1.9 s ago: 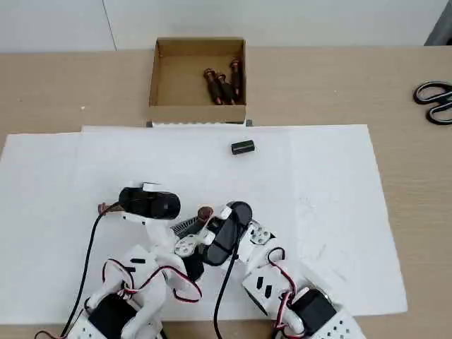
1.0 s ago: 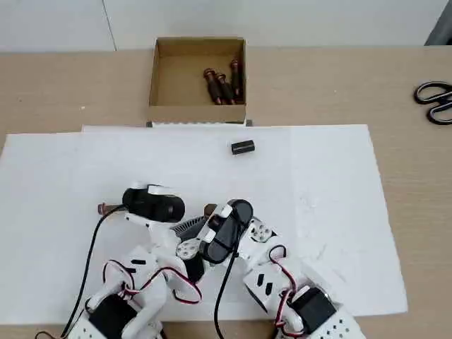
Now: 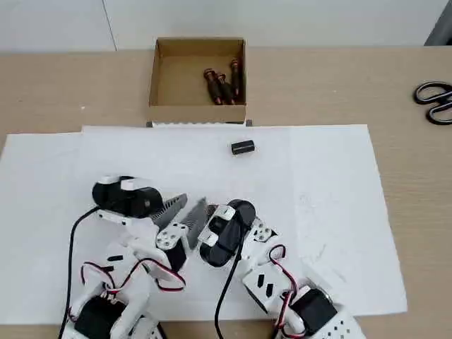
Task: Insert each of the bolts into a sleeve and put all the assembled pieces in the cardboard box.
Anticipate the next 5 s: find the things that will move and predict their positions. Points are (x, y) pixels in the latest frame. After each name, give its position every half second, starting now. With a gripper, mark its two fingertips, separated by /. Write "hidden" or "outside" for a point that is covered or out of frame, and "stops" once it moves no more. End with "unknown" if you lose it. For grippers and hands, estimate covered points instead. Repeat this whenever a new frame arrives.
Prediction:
copper bolt: (213, 217) (235, 199) (260, 176) hidden hidden (230, 84) (222, 91) hidden hidden hidden (214, 104)
black sleeve: hidden (235, 198) (260, 175) hidden hidden (227, 84) (218, 92) hidden hidden hidden (210, 103)
left gripper: (186, 194)/(206, 198) (153, 188)/(159, 188) (129, 189)/(135, 189) (127, 189)/(133, 189) (126, 190)/(132, 190) (118, 196)/(125, 197) stops
right gripper: (207, 224)/(219, 214) (228, 202)/(242, 193) (252, 176)/(268, 167) (246, 121)/(261, 114) (230, 77)/(243, 71) (226, 88)/(230, 74) (214, 93)/(218, 72) (211, 80)/(217, 61) (213, 80)/(217, 73) (228, 109)/(235, 106) (245, 138)/(255, 135)

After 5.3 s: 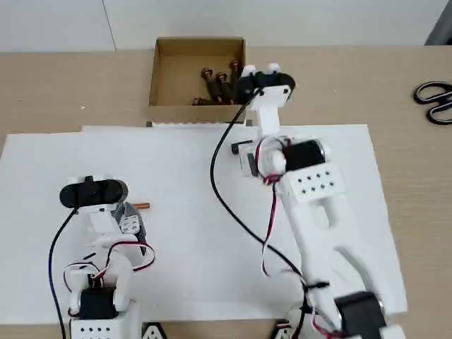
black sleeve: (243, 147) (243, 147) (243, 147) (243, 147) hidden hidden hidden hidden (305, 148) (339, 210) (350, 236)
left gripper: (117, 197)/(124, 198) (117, 197)/(124, 198) (112, 199)/(119, 199) (110, 199)/(117, 200) (110, 199)/(117, 200) (110, 199)/(117, 200) (110, 199)/(117, 200) (114, 198)/(121, 199) (121, 197)/(127, 198) (106, 179)/(112, 179) (89, 174)/(97, 174)
right gripper: (247, 147)/(261, 141) (254, 134)/(263, 119) (257, 142)/(257, 121) (240, 153)/(236, 127) (236, 159)/(229, 131) (237, 155)/(230, 132) (237, 157)/(233, 140) (259, 147)/(259, 133) (302, 155)/(307, 141) (336, 216)/(342, 202) (346, 241)/(355, 227)

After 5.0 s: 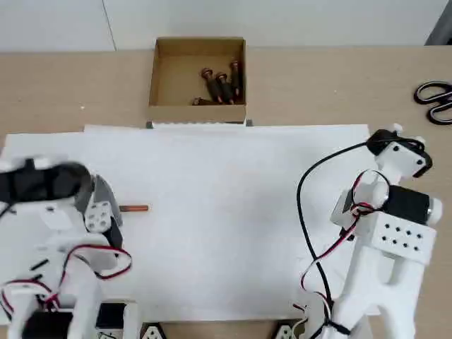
black sleeve: (350, 236) (358, 243) (362, 246) (362, 246) (362, 246) (362, 246) (362, 246) (362, 246) (362, 246) (361, 246) hidden
left gripper: (89, 174)/(97, 174) (95, 200)/(102, 199) (97, 214)/(104, 212) (92, 214)/(107, 209) (99, 212)/(124, 190) (101, 214)/(125, 191) (103, 226)/(130, 204) (106, 225)/(124, 208) (105, 224)/(123, 207) (100, 223)/(117, 208) (100, 214)/(113, 204)
right gripper: (346, 241)/(355, 227) (354, 249)/(363, 235) (358, 252)/(367, 239) (358, 252)/(367, 239) (358, 252)/(367, 239) (358, 252)/(367, 239) (358, 252)/(367, 239) (358, 252)/(367, 239) (358, 252)/(367, 239) (357, 252)/(366, 239) (362, 246)/(372, 234)

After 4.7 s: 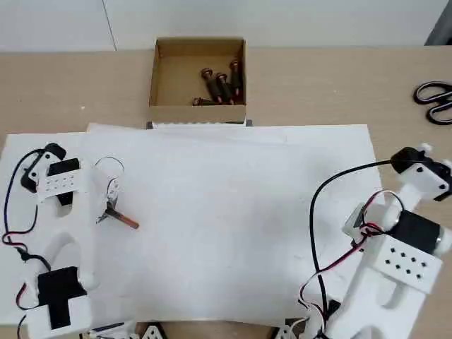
copper bolt: (117, 215) (121, 206) (127, 171) (122, 162) (116, 162) (118, 167) (148, 172) (179, 171) (192, 171) (204, 181) (205, 184)
black sleeve: (361, 246) hidden hidden hidden hidden hidden hidden (230, 201) (223, 204) stops
left gripper: (97, 222)/(112, 210) (102, 209)/(115, 200) (114, 167)/(124, 162) (112, 159)/(124, 155) (108, 160)/(122, 157) (109, 164)/(123, 159) (139, 167)/(153, 163) (167, 166)/(182, 161) (173, 164)/(191, 158) (187, 171)/(203, 167) (188, 174)/(205, 170)
right gripper: (357, 252)/(366, 239) (366, 243)/(376, 230) (370, 240)/(382, 231) (358, 226)/(373, 221) (344, 209)/(360, 207) (332, 192)/(348, 189) (278, 195)/(292, 188) (223, 205)/(237, 195) (215, 208)/(231, 196) stops

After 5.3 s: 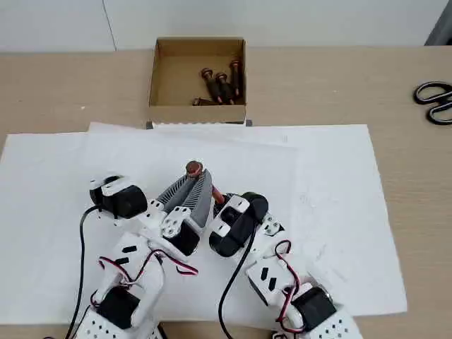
copper bolt: (206, 183) (208, 186) (218, 201) (219, 202) (220, 203) (229, 196) (246, 183) (262, 170) (249, 121) (236, 72) (205, 64)
black sleeve: (223, 205) (223, 205) hidden (220, 205) (220, 205) (229, 197) (246, 184) (262, 170) (248, 120) (233, 69) (201, 64)
left gripper: (189, 173)/(206, 169) (192, 177)/(209, 173) (208, 195)/(222, 196) (212, 197)/(224, 201) (203, 193)/(222, 207) (176, 191)/(196, 207) (142, 193)/(155, 202) (107, 196)/(115, 197) stops
right gripper: (215, 208)/(230, 195) (215, 208)/(230, 195) (214, 207)/(227, 194) (214, 205)/(228, 192) (213, 204)/(226, 189) (221, 195)/(235, 181) (236, 182)/(251, 167) (250, 168)/(268, 154) (240, 119)/(252, 102) (229, 69)/(236, 51) (200, 69)/(204, 51)

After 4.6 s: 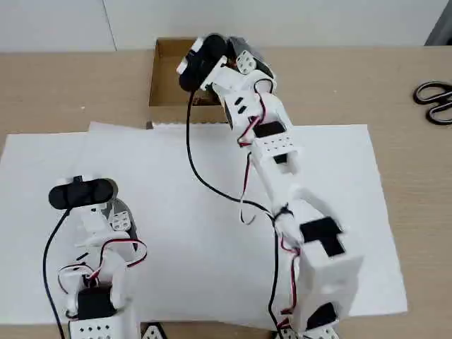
copper bolt: (234, 62) (198, 65) hidden hidden (196, 62) stops
black sleeve: (230, 59) (194, 65) hidden hidden (191, 63) stops
right gripper: (227, 59)/(232, 40) (193, 71)/(197, 54) (194, 66)/(201, 43) (190, 35)/(195, 26) (199, 22)/(205, 17) (249, 56)/(257, 52) (321, 113)/(331, 111) (317, 155)/(326, 152) (298, 194)/(306, 191) (305, 211)/(312, 209) (308, 214)/(315, 211)

